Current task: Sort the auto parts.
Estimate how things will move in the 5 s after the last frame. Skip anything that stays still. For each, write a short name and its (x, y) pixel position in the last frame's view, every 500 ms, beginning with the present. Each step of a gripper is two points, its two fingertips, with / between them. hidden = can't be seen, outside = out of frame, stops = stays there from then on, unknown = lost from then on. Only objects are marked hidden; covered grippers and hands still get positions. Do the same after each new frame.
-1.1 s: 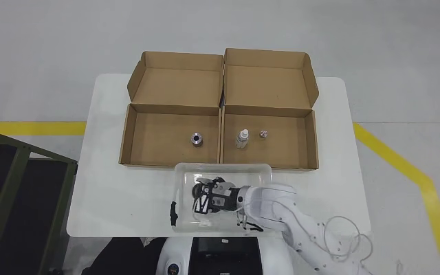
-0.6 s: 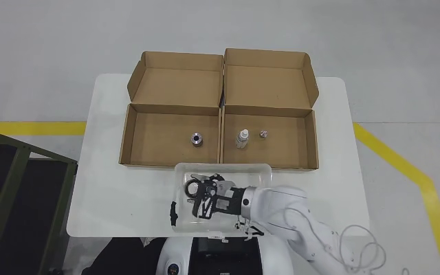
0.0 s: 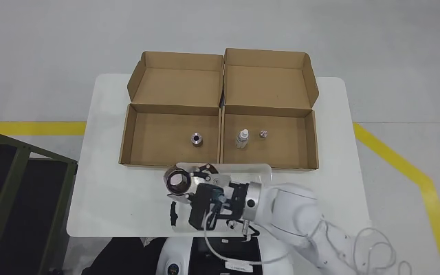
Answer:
dark metal cylindrical sleeve: (177, 181) (193, 164) (214, 155) (214, 154) (193, 152) (177, 149) (171, 146) hidden hidden hidden hidden
robot's right gripper: (169, 194)/(177, 165) (180, 177)/(193, 143) (208, 172)/(223, 135) (205, 168)/(219, 135) (183, 165)/(193, 136) (169, 160)/(177, 136) (163, 155)/(171, 135) (164, 152)/(172, 135) (166, 152)/(175, 136) (167, 153)/(175, 137) (160, 160)/(175, 131)

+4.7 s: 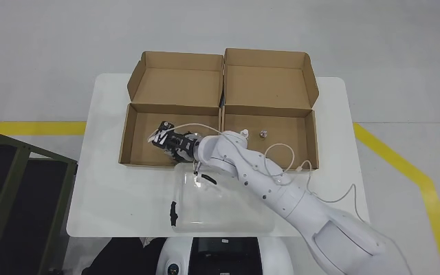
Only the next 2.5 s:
robot's right gripper: (165, 154)/(175, 135) (154, 165)/(170, 129) (169, 177)/(188, 126) (217, 166)/(241, 118) (270, 163)/(303, 125) (314, 168)/(353, 138)

